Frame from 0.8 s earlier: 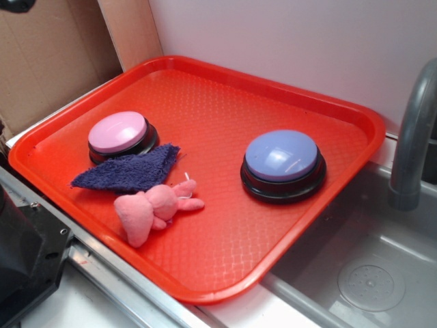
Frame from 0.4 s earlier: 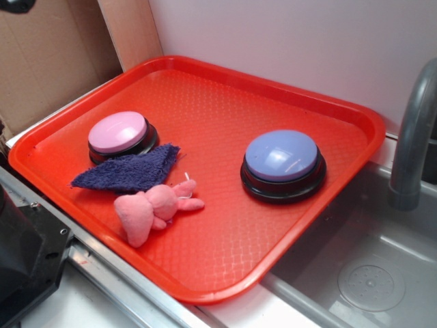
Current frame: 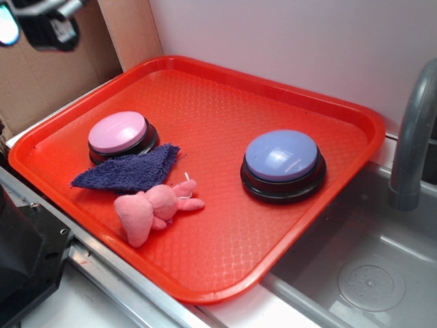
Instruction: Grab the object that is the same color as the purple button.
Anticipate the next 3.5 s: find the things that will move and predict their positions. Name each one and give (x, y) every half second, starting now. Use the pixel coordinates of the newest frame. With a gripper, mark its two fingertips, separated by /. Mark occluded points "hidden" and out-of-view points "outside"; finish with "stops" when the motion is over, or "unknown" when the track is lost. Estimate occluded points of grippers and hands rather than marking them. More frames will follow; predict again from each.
dark purple cloth: (130, 172) (130, 172) (130, 172) (131, 173) (132, 173) (131, 168) (122, 143) (112, 119)
robot's right gripper: (13, 45)/(61, 49) (55, 110)/(106, 111) (77, 153)/(125, 155) (88, 170)/(133, 171) (99, 182)/(135, 183) (106, 182)/(131, 182) (103, 175)/(123, 174) (90, 124)/(110, 123)

